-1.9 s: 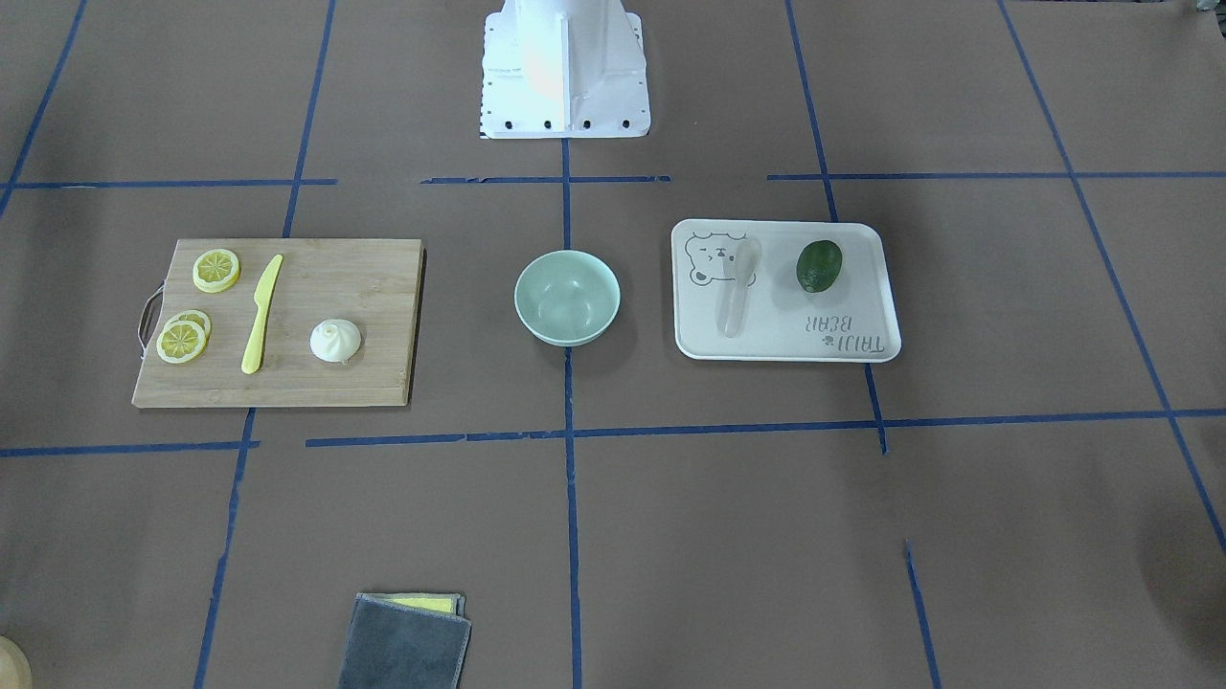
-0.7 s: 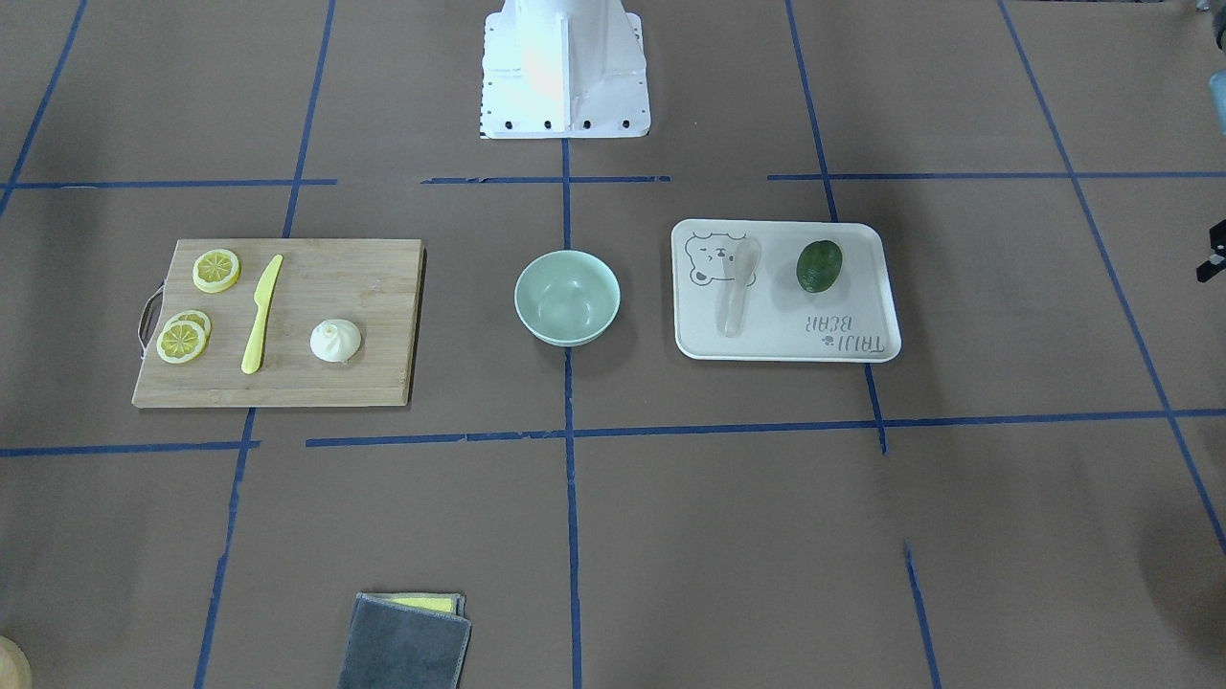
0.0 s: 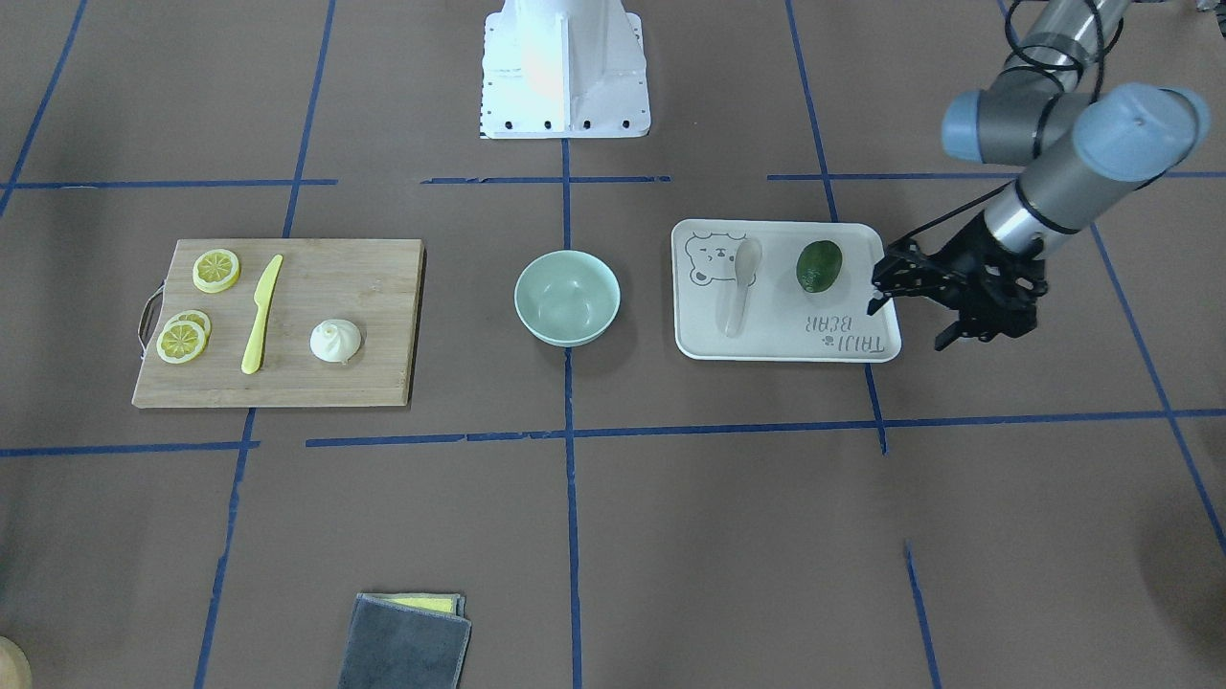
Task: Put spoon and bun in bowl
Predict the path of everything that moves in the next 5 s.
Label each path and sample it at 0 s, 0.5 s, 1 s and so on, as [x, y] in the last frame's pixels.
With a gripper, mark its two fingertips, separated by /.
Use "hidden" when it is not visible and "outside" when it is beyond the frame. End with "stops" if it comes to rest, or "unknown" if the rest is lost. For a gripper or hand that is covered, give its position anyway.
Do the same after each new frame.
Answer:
white spoon: [739, 283] [739, 283] [739, 283] [739, 283] [739, 283] [739, 279] [680, 275] [602, 297] [576, 314] [567, 322] [567, 322]
robot's left gripper: [936, 344]/[873, 312] [808, 338]/[749, 308] [776, 328]/[724, 302] [767, 324]/[722, 301] [753, 317]/[729, 305] [740, 301]/[736, 300] [692, 287]/[688, 285] [598, 305]/[594, 304] [570, 325]/[564, 323] [636, 333]/[570, 313] [743, 350]/[674, 327]
robot's right gripper: outside outside outside outside outside outside outside outside [14, 256]/outside [142, 276]/[75, 290] [331, 305]/[264, 313]

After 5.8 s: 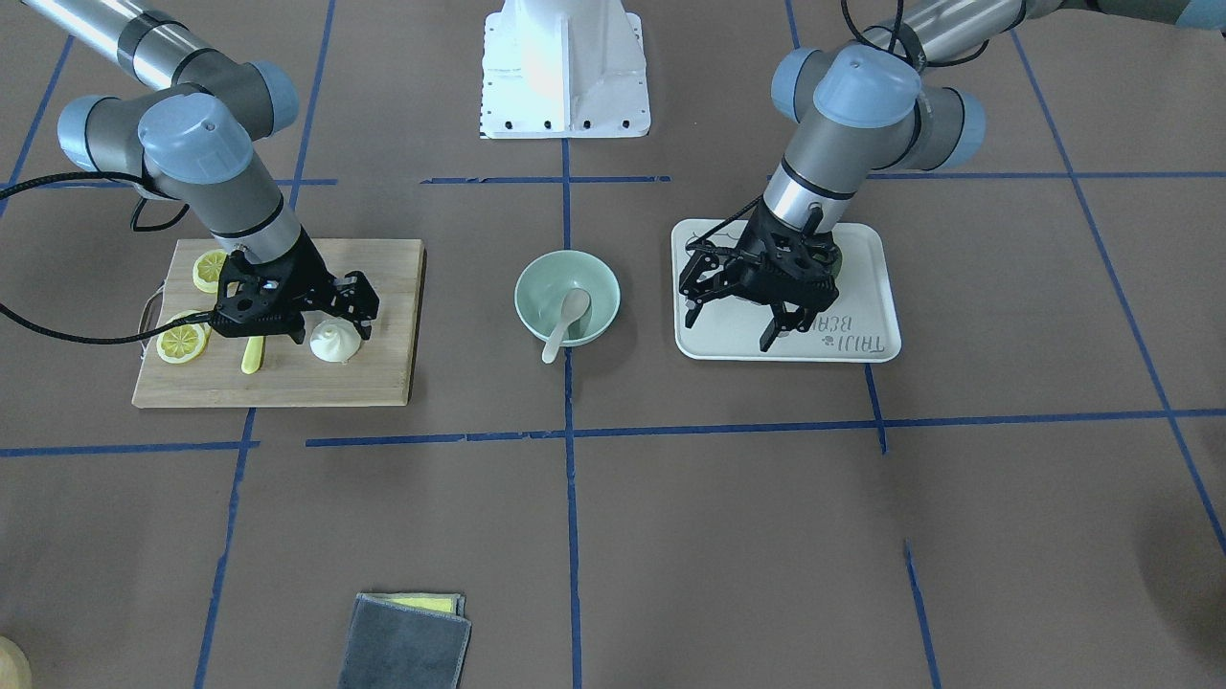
white bun: [335, 341] [335, 341] [357, 339] [400, 333] [478, 303] [549, 276] stops
robot's left gripper: [760, 348]/[692, 326] [763, 349]/[695, 328] [763, 348]/[695, 327] [767, 337]/[697, 313] [775, 326]/[706, 301] [777, 327]/[707, 302] [795, 329]/[725, 306] [898, 339]/[826, 314] [1069, 337]/[993, 304] outside/[1195, 296] outside
robot's right gripper: [365, 336]/[302, 341] [362, 340]/[307, 343] [346, 344]/[331, 345] [412, 334]/[402, 335] [539, 290]/[522, 290] [575, 278]/[530, 278] [582, 274]/[517, 275] [408, 318]/[339, 317] [107, 323]/[26, 333] outside outside

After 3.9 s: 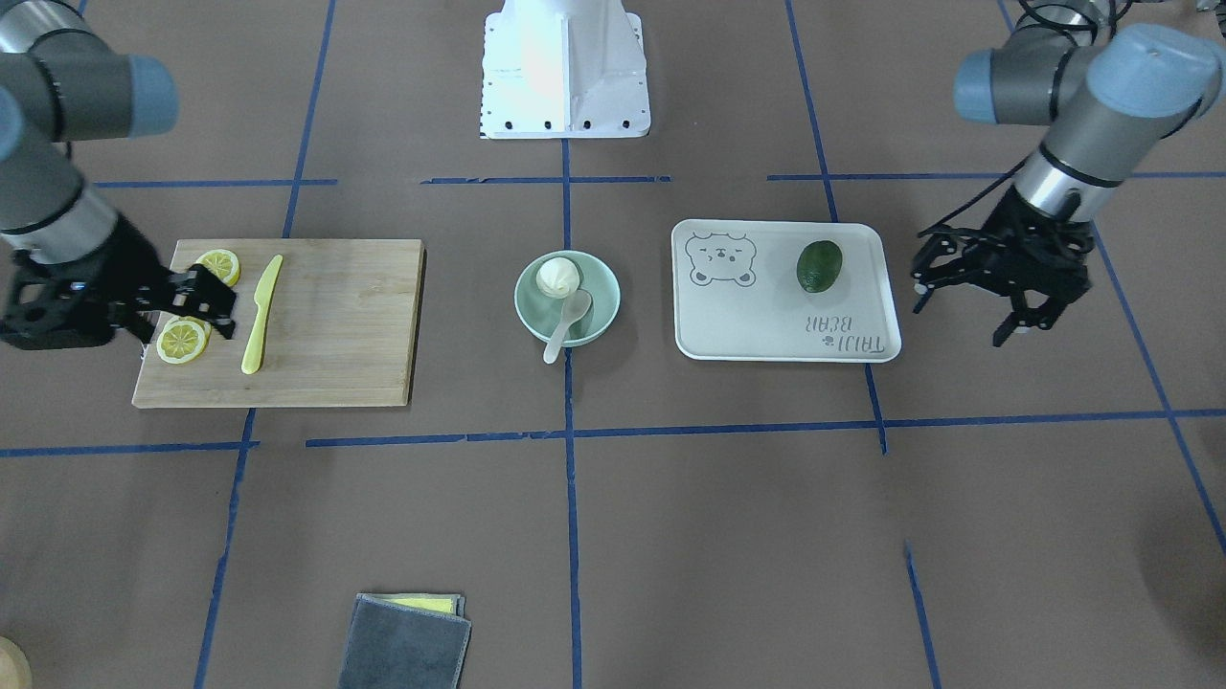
robot's left gripper: [1024, 340]/[950, 309] outside/[1161, 295] outside outside outside outside outside outside/[1211, 262] outside/[1206, 256] stops
robot's right gripper: [174, 330]/[96, 337] outside outside outside outside outside outside outside outside outside outside

